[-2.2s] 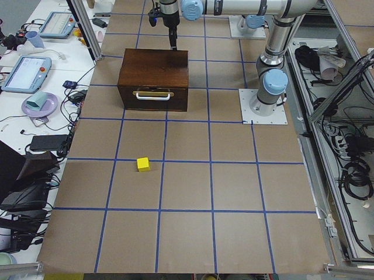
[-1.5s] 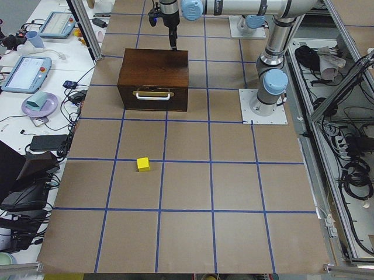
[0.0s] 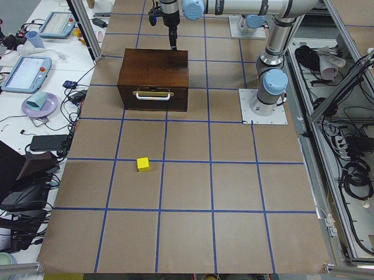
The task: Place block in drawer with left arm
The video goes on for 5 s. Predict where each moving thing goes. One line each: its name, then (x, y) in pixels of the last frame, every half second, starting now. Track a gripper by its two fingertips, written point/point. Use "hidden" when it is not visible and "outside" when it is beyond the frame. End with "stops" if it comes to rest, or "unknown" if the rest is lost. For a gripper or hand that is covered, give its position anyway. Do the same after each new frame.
robot's left gripper: (175, 51)/(176, 40) (169, 61)/(169, 49) (162, 77)/(164, 63) (158, 102)/(161, 85) (154, 112)/(157, 95) (153, 115)/(156, 99) (151, 112)/(154, 96) (151, 113)/(154, 96) (151, 115)/(154, 99) (149, 117)/(153, 101) (148, 118)/(153, 103)

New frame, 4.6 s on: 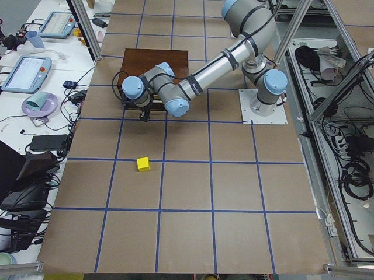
wooden drawer with white handle: (154, 90) (153, 91) (153, 92) (153, 93) (153, 95) (153, 96) (153, 99) (152, 102) stops
robot's left gripper: (149, 117)/(153, 101) (148, 118)/(153, 103) (148, 119)/(154, 103) (148, 119)/(154, 104) (145, 121)/(151, 106) (144, 125)/(151, 110) (143, 129)/(150, 114) (142, 131)/(150, 116) stops

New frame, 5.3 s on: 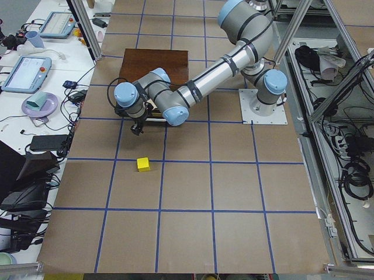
yellow block: (143, 164) (143, 164) (143, 164) (143, 164) (143, 165) (143, 165) (142, 158) (138, 131) (134, 103) (136, 93) (143, 95)
robot's left gripper: (143, 131)/(152, 115) (143, 141)/(151, 125) (141, 158)/(145, 140) (139, 168)/(141, 151) (141, 173)/(142, 156) (142, 174)/(143, 158) (141, 169)/(142, 160) (132, 147)/(134, 138) (127, 108)/(130, 99) (135, 96)/(138, 87) (142, 100)/(143, 91)

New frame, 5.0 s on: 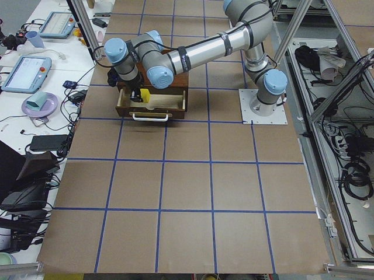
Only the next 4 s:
yellow block: (143, 96) (146, 100) (147, 103) stops
robot's left gripper: (142, 101)/(144, 92) (144, 105)/(146, 96) (145, 107)/(146, 97) (143, 109)/(146, 94) (141, 104)/(144, 89) (143, 87)/(145, 73) (151, 65)/(153, 53) (164, 59)/(165, 48) (171, 58)/(172, 46)

